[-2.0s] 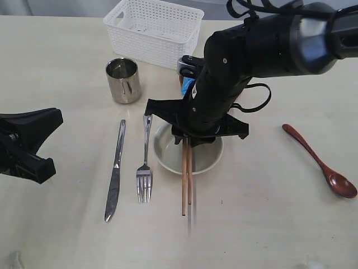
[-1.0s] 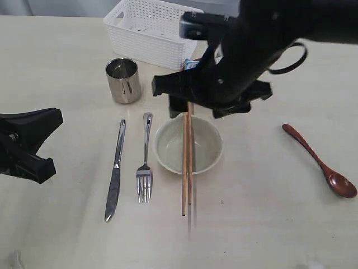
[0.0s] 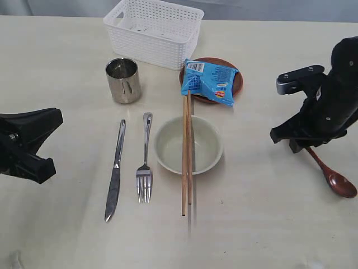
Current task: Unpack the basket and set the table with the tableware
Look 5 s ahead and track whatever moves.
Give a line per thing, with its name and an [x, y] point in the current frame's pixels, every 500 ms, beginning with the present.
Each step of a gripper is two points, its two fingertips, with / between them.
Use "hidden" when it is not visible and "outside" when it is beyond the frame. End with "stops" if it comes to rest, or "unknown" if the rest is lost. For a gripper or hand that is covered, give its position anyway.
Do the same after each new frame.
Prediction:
dark red wooden spoon: [321, 162] [298, 161] [276, 160] [255, 160] [244, 164] [241, 162] [240, 159] stops
robot's right gripper: [294, 149]/[316, 143] [297, 146]/[315, 142] [278, 143]/[286, 142] [246, 135]/[254, 136] [237, 141]/[245, 142] [233, 138]/[242, 139] [227, 96]/[249, 99] [314, 1]/[314, 1] outside outside outside

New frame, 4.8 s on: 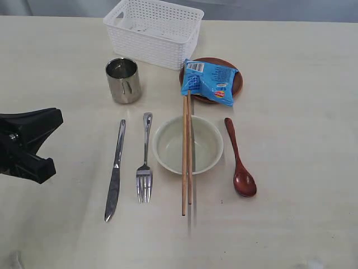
robot's left gripper: [59, 115]/[59, 116] [59, 116]/[59, 116] [59, 116]/[59, 116] [59, 116]/[59, 116] [59, 116]/[59, 116] [59, 116]/[59, 116] [50, 110]/[50, 110] outside outside outside outside

